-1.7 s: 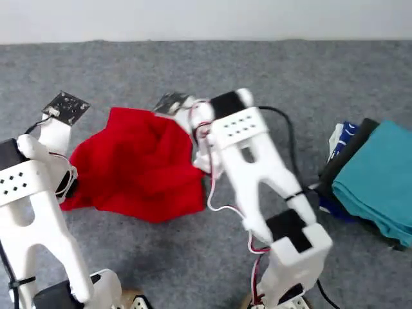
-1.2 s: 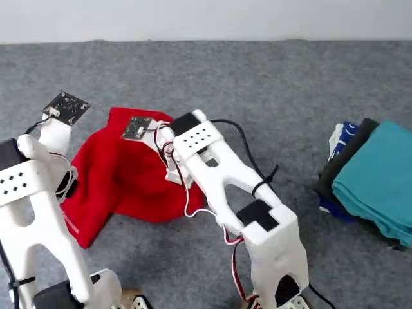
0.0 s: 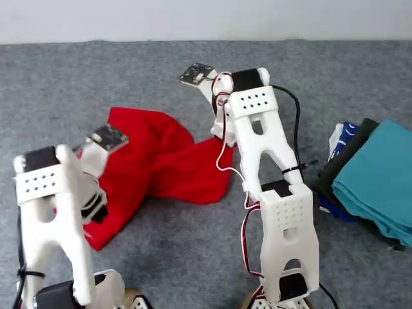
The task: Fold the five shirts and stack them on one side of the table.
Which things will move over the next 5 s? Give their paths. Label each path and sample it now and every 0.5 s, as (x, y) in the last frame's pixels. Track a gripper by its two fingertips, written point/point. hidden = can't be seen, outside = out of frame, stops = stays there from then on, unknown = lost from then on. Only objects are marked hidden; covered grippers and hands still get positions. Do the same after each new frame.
red T-shirt: (141, 170) (149, 168) (156, 167) (164, 160) (166, 158) (166, 158) (163, 158) (163, 157) (171, 145) (192, 122) (205, 110)
left gripper: (107, 218)/(82, 212) (118, 222)/(93, 213) (129, 226)/(103, 214) (126, 206)/(105, 201) (122, 205)/(103, 199) (143, 221)/(118, 211) (165, 234)/(142, 221) (158, 228)/(150, 223) (120, 182)/(115, 181) (86, 92)/(80, 92) (51, 46)/(44, 41)
right gripper: (223, 139)/(227, 137) (238, 130)/(242, 127) (252, 120)/(257, 118) (260, 107)/(264, 104) (265, 103)/(269, 100) (265, 104)/(270, 102) (265, 104)/(270, 102) (269, 105)/(274, 103) (285, 94)/(290, 91) (318, 59)/(325, 49) (369, 32)/(378, 16)

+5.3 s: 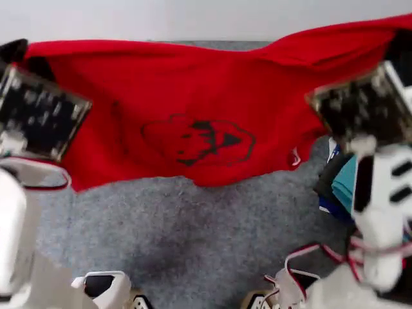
red T-shirt: (202, 107) (205, 151) (209, 148) (203, 134) (202, 138) (202, 167) (200, 174) (200, 176) (198, 177) (196, 177) (194, 177)
left gripper: (33, 57)/(25, 42) (15, 81)/(5, 81) (51, 57)/(42, 55) (92, 48)/(85, 45) (93, 62)/(87, 59) (101, 124)/(97, 122) (106, 151)/(101, 151) (106, 162)/(100, 163) (101, 162)/(93, 162) (95, 159)/(85, 158) (89, 156)/(77, 154)
right gripper: (400, 32)/(411, 19) (410, 74)/(411, 63) (347, 37)/(349, 29) (309, 35)/(315, 28) (291, 58)/(297, 53) (283, 112)/(288, 109) (271, 162)/(279, 158) (250, 210)/(265, 202) (247, 212)/(265, 203) (250, 201)/(267, 193) (253, 191)/(270, 182)

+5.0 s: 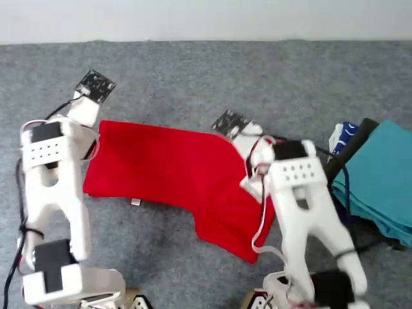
red T-shirt: (194, 177) (195, 176) (197, 175) (198, 175) (198, 176) (198, 176) (198, 176) (197, 175) (196, 173) (195, 170) (192, 167)
left gripper: (89, 156)/(77, 154) (102, 145)/(88, 144) (114, 134)/(99, 134) (148, 150)/(132, 148) (196, 184)/(179, 177) (243, 219)/(226, 207) (244, 239)/(229, 227) (237, 245)/(227, 235) (239, 235)/(231, 227) (240, 224)/(235, 220) (237, 206)/(232, 203)
right gripper: (253, 191)/(270, 182) (256, 167)/(272, 160) (260, 143)/(274, 139) (285, 151)/(298, 147) (323, 179)/(336, 174) (362, 207)/(374, 202) (371, 215)/(383, 210) stops

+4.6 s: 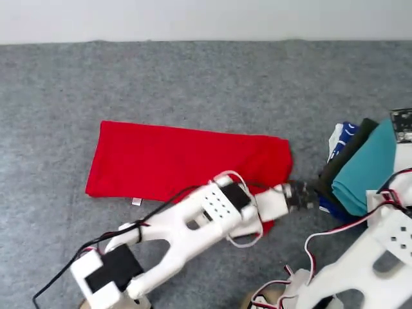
red T-shirt: (194, 170) (191, 166) (189, 163) stops
left gripper: (241, 222)/(236, 219) (236, 203)/(231, 199) (231, 183)/(226, 179) (220, 164)/(213, 160) (220, 164)/(205, 153) (220, 178)/(205, 165) (208, 168)/(195, 158) (227, 174)/(215, 163) (222, 177)/(211, 168) (217, 180)/(207, 173) (213, 180)/(204, 174)

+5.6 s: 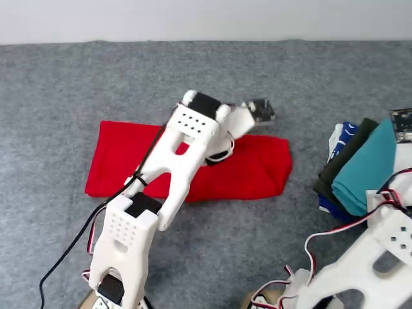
red T-shirt: (188, 163) (188, 163) (188, 163) (184, 162) (184, 160) (194, 160) (208, 162) (223, 163) (229, 165) (229, 167) (230, 170)
left gripper: (213, 164)/(205, 159) (133, 133)/(115, 131) (112, 158)/(88, 153) (110, 161)/(96, 159) (118, 147)/(111, 146) (151, 142)/(145, 141) (195, 148)/(189, 146) (239, 154)/(233, 151) (255, 164)/(249, 160) (253, 177)/(247, 172) (251, 191)/(244, 185)

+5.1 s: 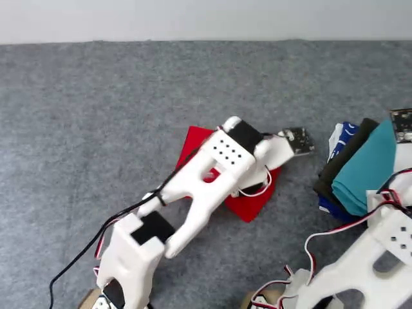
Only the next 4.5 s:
red T-shirt: (230, 170) (229, 170) (229, 175) (230, 181) (230, 181) (230, 181) (230, 181) (230, 178) (230, 173) (232, 170)
left gripper: (251, 194)/(243, 187) (230, 185)/(221, 178) (223, 198)/(215, 192) (211, 195)/(203, 189) (169, 144)/(158, 138) (126, 149)/(116, 145) (83, 154)/(75, 152) (66, 156)/(59, 154) stops
right gripper: (372, 217)/(384, 212) (372, 217)/(384, 212) (372, 217)/(384, 212) (360, 216)/(372, 212) (323, 214)/(335, 212) (302, 194)/(316, 193) (282, 174)/(296, 173) (271, 160)/(284, 158) (267, 150)/(276, 148) (270, 141)/(277, 139)

